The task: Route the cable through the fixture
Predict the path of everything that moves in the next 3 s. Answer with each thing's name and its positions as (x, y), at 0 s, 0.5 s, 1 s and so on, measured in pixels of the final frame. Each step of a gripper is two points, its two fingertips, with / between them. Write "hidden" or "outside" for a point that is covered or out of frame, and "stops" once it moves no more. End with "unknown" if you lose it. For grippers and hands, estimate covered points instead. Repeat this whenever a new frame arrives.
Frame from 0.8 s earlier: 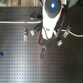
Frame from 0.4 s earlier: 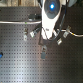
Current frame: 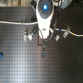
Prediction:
white cable with colored marks: (42, 23) (41, 24) (41, 24) (41, 25) (41, 25) stops
robot's right gripper: (44, 24)/(44, 23) (42, 23)/(42, 23) (42, 23)/(41, 22) (41, 23)/(40, 22) (41, 24)/(40, 23) stops

